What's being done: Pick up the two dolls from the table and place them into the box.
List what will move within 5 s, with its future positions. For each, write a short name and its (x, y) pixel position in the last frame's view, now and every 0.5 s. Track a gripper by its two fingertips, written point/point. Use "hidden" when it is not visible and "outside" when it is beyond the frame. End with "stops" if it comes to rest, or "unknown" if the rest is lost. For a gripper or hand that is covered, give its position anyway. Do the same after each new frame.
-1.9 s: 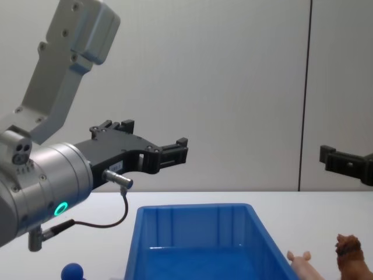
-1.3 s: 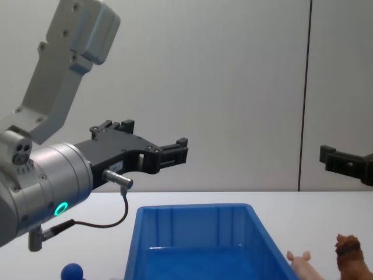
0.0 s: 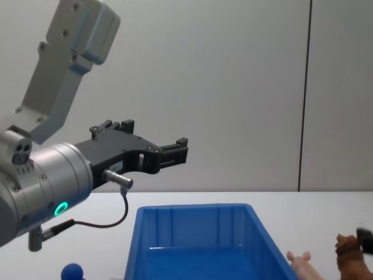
brown toy lion: (356, 265) (356, 265) (357, 264) (357, 261) (350, 236) (311, 184) (247, 191) (193, 273) (196, 274) stops
right gripper: (360, 236)/(372, 220) outside outside outside (348, 255)/(365, 245) (308, 203)/(328, 194) (252, 193)/(273, 184) (229, 209)/(269, 195) (257, 210)/(307, 194) (305, 218)/(355, 201) (329, 250)/(372, 232)

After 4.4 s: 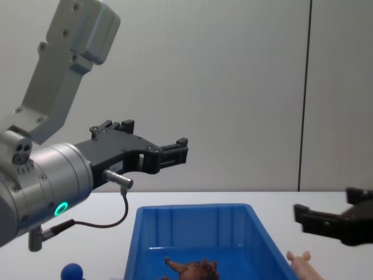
pink toy pig: (305, 271) (305, 271) (305, 271) (305, 271) (305, 270) (305, 269) (305, 269) (309, 269) (315, 270) (305, 268) (301, 240)
right gripper: (298, 212)/(351, 195) (330, 242)/(372, 225) (325, 279)/(372, 260) (312, 279)/(364, 276) (306, 279)/(347, 276) (300, 279)/(329, 275) (297, 279)/(327, 276) (304, 279)/(346, 274) (318, 279)/(353, 276) (309, 279)/(328, 276) (307, 254)/(325, 246)

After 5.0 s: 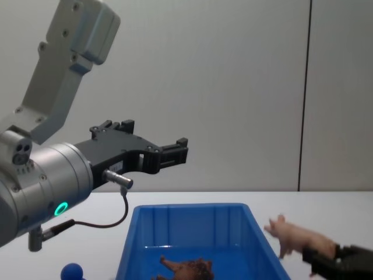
brown toy lion: (191, 272) (191, 272) (188, 272) (175, 272) (167, 272) stops
pink toy pig: (301, 240) (295, 187) (265, 203) (234, 244) (216, 268) stops
left gripper: (129, 125)/(184, 145) (129, 125)/(184, 145) (129, 125)/(184, 145) (129, 125)/(184, 145) (129, 125)/(184, 145) (126, 127)/(181, 147) (108, 143)/(162, 162) (72, 175)/(127, 192) (58, 204)/(108, 219) (59, 231)/(99, 244) (59, 258)/(90, 269)
right gripper: (307, 254)/(325, 246) (301, 193)/(320, 185) (276, 174)/(306, 167) (274, 185)/(316, 175) (294, 188)/(343, 176) (336, 181)/(372, 170) (355, 178)/(372, 166) (360, 177)/(372, 165) (363, 177)/(372, 165) stops

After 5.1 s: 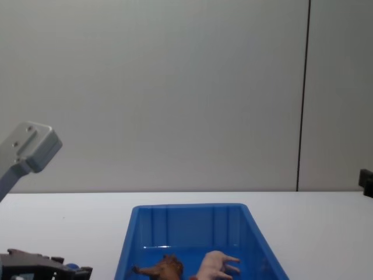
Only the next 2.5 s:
brown toy lion: (167, 272) (167, 272) (167, 272) (167, 272) (179, 272) (181, 272)
blue rounded toy: (72, 278) (86, 244) (100, 210) (121, 176) (205, 251) (242, 268)
left gripper: (59, 263)/(88, 274) (73, 229)/(100, 238) (88, 196)/(112, 202) (111, 160)/(132, 164) (168, 135)/(202, 145) (202, 123)/(251, 136)

